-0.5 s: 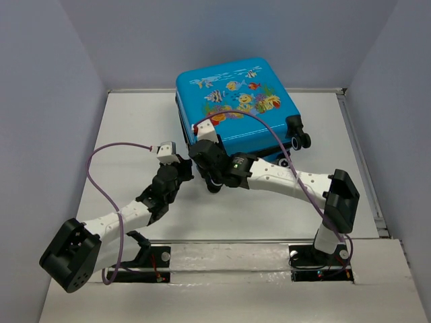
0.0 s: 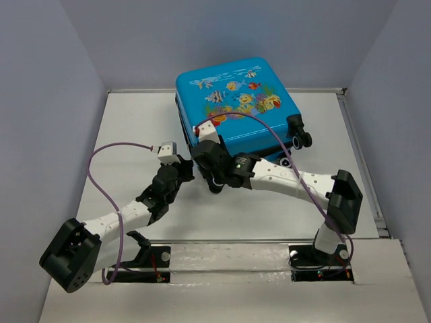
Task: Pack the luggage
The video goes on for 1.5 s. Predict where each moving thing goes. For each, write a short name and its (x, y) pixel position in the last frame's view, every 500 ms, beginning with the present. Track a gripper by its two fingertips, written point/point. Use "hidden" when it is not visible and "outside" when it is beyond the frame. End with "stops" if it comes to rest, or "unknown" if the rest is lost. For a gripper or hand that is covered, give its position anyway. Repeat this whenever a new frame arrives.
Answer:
robot's left gripper: (190, 160)/(190, 160) (196, 163)/(196, 163) (162, 151)/(181, 145) (126, 130)/(146, 129)
robot's right gripper: (207, 159)/(219, 153) (222, 172)/(234, 165) (222, 175)/(234, 168) (247, 151)/(272, 138)

